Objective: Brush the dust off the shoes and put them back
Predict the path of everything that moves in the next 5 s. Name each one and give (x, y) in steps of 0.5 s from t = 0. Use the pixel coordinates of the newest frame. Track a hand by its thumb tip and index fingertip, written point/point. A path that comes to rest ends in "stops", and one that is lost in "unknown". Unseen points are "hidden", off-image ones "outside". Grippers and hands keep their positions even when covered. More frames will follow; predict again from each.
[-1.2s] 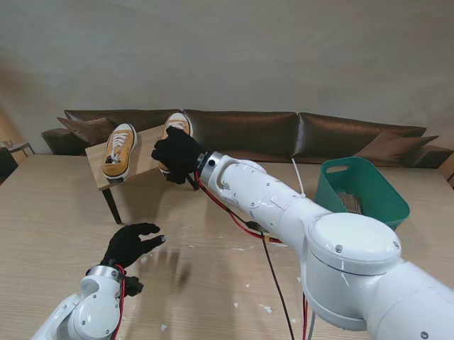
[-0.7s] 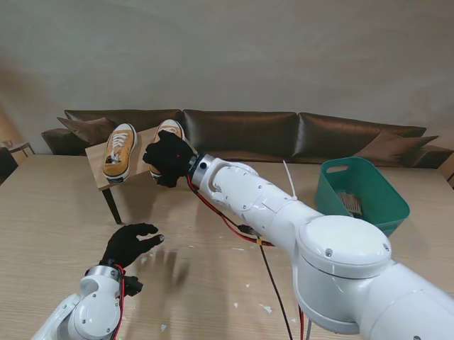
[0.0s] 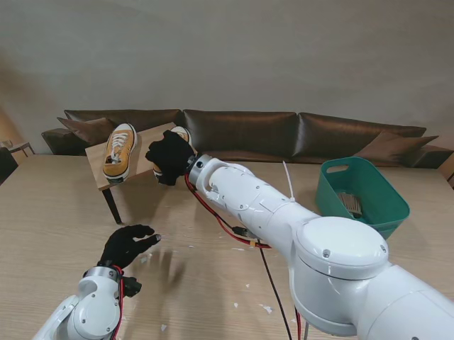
yellow sneaker with white laces: (171, 153) (170, 151) (171, 148) (173, 145) (174, 144) stops
left hand: (160, 237)/(153, 232) (158, 237)/(153, 236) (159, 239)/(154, 239) (161, 240)/(156, 243) (163, 241)/(158, 244) (165, 242)/(161, 245) (169, 241)/(166, 244) (176, 239)/(171, 242) (181, 238)/(177, 240) (186, 238)/(181, 237) (187, 239)/(183, 230)
right hand: (157, 166)/(148, 156) (157, 163)/(147, 152) (160, 160)/(149, 149) (167, 158)/(156, 143) (173, 155)/(162, 136) (177, 154)/(166, 130) (176, 152)/(171, 130) (174, 149)/(180, 133) (185, 155)/(193, 144) (199, 176)/(202, 161) (216, 207)/(216, 190)

